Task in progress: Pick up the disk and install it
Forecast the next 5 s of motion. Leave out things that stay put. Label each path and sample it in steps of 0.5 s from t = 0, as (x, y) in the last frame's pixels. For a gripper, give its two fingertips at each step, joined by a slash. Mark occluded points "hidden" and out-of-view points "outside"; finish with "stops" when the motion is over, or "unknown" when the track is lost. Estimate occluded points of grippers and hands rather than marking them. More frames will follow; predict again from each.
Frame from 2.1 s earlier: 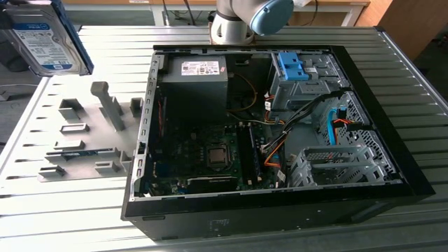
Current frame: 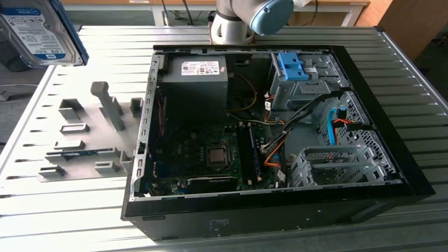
hard disk in blue caddy: (41, 31) (39, 29) (38, 27) (37, 25) (36, 23) (34, 21) (33, 19) (33, 19) (33, 19) (35, 19) (37, 19)
gripper: (10, 7)/(3, 16) (7, 3)/(0, 12) outside outside outside outside outside outside outside outside outside

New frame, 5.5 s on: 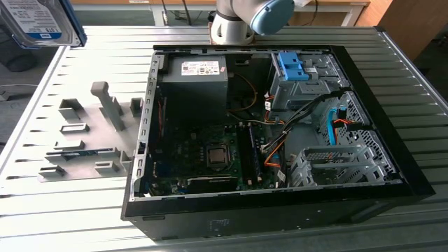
hard disk in blue caddy: (39, 19) (44, 19) (49, 19) (54, 19) (59, 19) (64, 19) (69, 19) stops

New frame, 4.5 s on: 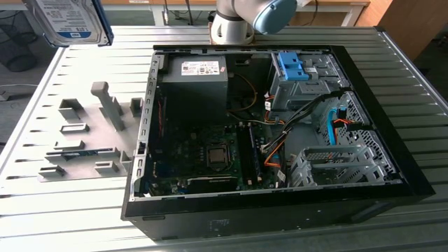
hard disk in blue caddy: (69, 18) (68, 19) (69, 20) (73, 20) (78, 20) (82, 20) (87, 20) (91, 20) (96, 20) (100, 20) (104, 20)

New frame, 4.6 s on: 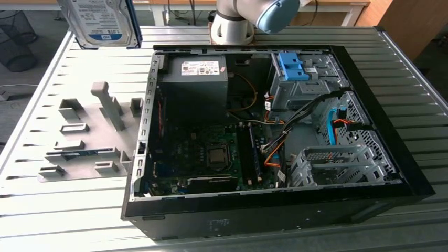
hard disk in blue caddy: (101, 20) (105, 20) (110, 20) (116, 20) (123, 20) (130, 20) (138, 20) (145, 20) (153, 20) (160, 20) (169, 19)

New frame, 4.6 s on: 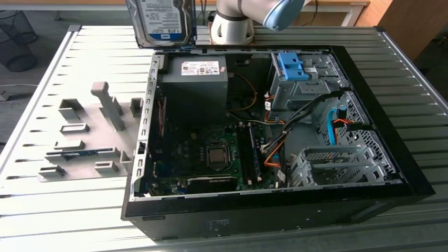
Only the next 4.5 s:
hard disk in blue caddy: (162, 20) (171, 19) (180, 19) (189, 19) (191, 20) (192, 21) (193, 22) (193, 24) stops
gripper: outside outside outside outside outside outside outside outside outside/(174, 3) outside/(174, 6)

